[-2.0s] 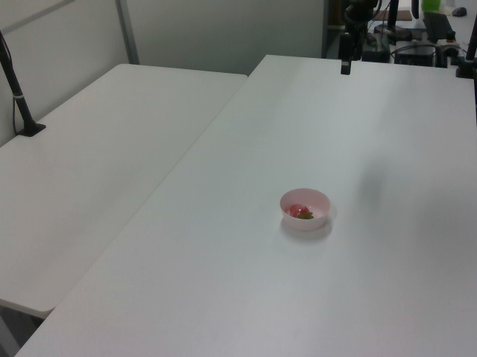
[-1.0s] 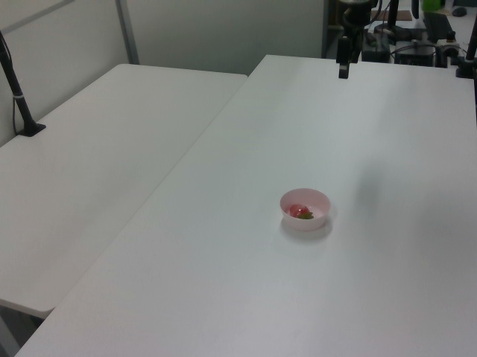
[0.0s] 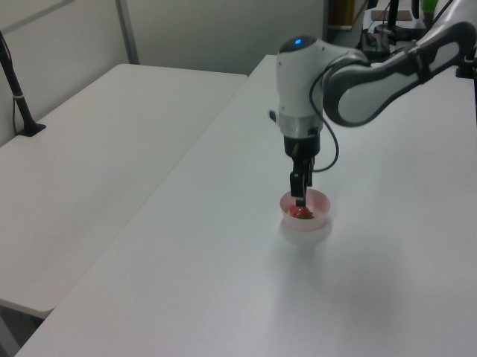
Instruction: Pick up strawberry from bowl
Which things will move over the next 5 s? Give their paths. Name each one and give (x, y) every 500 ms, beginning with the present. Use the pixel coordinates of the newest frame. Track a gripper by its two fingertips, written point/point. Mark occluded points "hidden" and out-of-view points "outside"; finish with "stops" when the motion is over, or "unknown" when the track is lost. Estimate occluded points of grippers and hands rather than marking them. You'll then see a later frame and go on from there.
red strawberry: (300, 213) (301, 211) (304, 209) (308, 209) (310, 209) (308, 205) (309, 207) (311, 213) (305, 215) stops
pink bowl: (305, 209) (307, 203) (311, 201) (320, 205) (321, 205) (315, 205) (311, 209) (313, 215) stops
gripper: (307, 187)/(301, 206) (305, 199)/(299, 218) (305, 198)/(299, 216) (302, 184)/(295, 202) (321, 182)/(315, 201) (318, 191)/(312, 209) (315, 197)/(310, 214) (309, 187)/(302, 205) (309, 191)/(304, 210) (309, 194)/(305, 213) (309, 197)/(308, 216)

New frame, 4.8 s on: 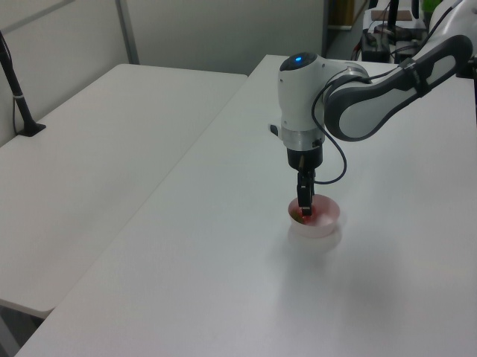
red strawberry: (305, 215) (307, 219) (310, 223) (310, 224) (310, 224) (310, 224) (310, 224) (309, 224) (307, 222) (305, 219) (304, 204)
pink bowl: (314, 216) (317, 218) (321, 223) (321, 223) (321, 223) (321, 223) (321, 223) (321, 223) (319, 224) stops
gripper: (309, 195)/(307, 214) (310, 202)/(309, 220) (309, 199)/(307, 218) (312, 195)/(312, 213) (315, 205)/(317, 224) (316, 210)/(318, 229) (315, 211)/(319, 231) (317, 219)/(320, 237) (317, 224)/(318, 232) (314, 221)/(316, 229) (314, 209)/(315, 217)

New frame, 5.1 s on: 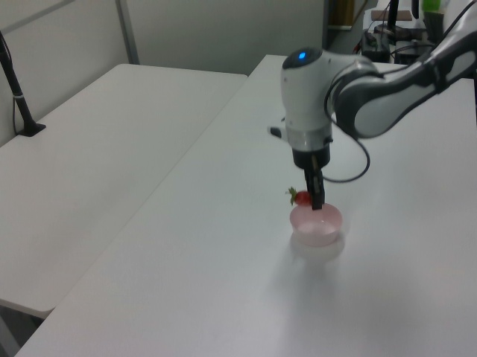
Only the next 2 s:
red strawberry: (304, 199) (305, 154) (321, 132) (323, 143) (322, 152)
gripper: (315, 201)/(317, 208) (315, 160)/(316, 166) (335, 131)/(335, 136) (332, 143)/(331, 152) (339, 81)/(329, 97)

